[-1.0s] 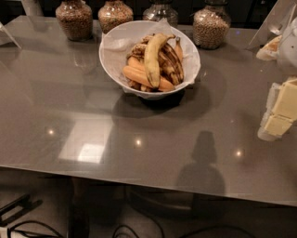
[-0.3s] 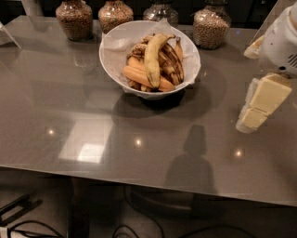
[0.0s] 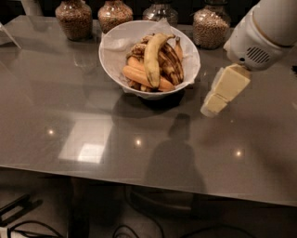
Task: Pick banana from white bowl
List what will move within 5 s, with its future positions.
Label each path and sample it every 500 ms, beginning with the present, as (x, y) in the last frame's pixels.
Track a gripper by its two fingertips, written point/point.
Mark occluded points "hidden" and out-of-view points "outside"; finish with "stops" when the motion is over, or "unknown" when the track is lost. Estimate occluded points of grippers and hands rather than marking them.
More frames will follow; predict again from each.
robot gripper: (206, 113)/(225, 47) (177, 93)/(200, 41) (176, 91)/(200, 40) (160, 85)/(184, 39) (143, 79)/(167, 37) (130, 73)/(156, 37) (125, 71)/(154, 38) (125, 71)/(154, 42) (126, 71)/(155, 46) (132, 68)/(156, 49) (146, 61)/(161, 51)

